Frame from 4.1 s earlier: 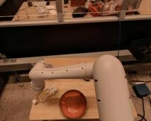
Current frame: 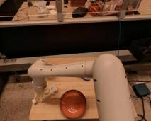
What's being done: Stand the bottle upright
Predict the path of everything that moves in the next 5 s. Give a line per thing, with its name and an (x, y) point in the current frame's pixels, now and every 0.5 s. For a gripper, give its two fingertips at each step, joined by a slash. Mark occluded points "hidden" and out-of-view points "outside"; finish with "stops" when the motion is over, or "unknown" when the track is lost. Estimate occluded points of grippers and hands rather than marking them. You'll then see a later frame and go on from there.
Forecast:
clear plastic bottle with white cap: (46, 94) (46, 94) (46, 94) (46, 94) (46, 94) (46, 94) (46, 94) (46, 94) (46, 94) (45, 93) (44, 91)
robot's right gripper: (46, 100)/(34, 92) (48, 102)/(36, 91) (48, 100)/(36, 90) (50, 100)/(38, 89) (50, 99)/(40, 89) (46, 99)/(36, 88) (45, 100)/(35, 89) (46, 102)/(37, 90) (44, 99)/(40, 94) (42, 96)/(42, 95) (41, 92)/(40, 91)

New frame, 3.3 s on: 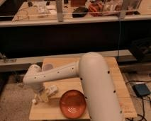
clear plastic bottle with white cap: (46, 94) (46, 94) (46, 94) (44, 91) (42, 90) (43, 91) (43, 91) (44, 91) (45, 92) (45, 96) (44, 98)
robot's right gripper: (46, 101)/(36, 90) (45, 100)/(39, 92) (42, 97)/(42, 95) (41, 94)/(41, 93) (40, 90)/(40, 89) (42, 91)/(41, 90) (42, 90)/(41, 89) (43, 89)/(42, 88) (43, 89)/(43, 88) (43, 93)/(42, 92) (44, 97)/(40, 93)

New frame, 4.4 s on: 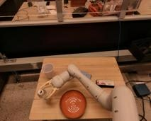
clear plastic bottle with white cap: (45, 96) (44, 98) stops
robot's right gripper: (43, 93)/(42, 92) (43, 96)/(41, 94) (46, 102)/(38, 90) (48, 105)/(37, 90) (50, 105)/(40, 90) (53, 103)/(42, 88) stops

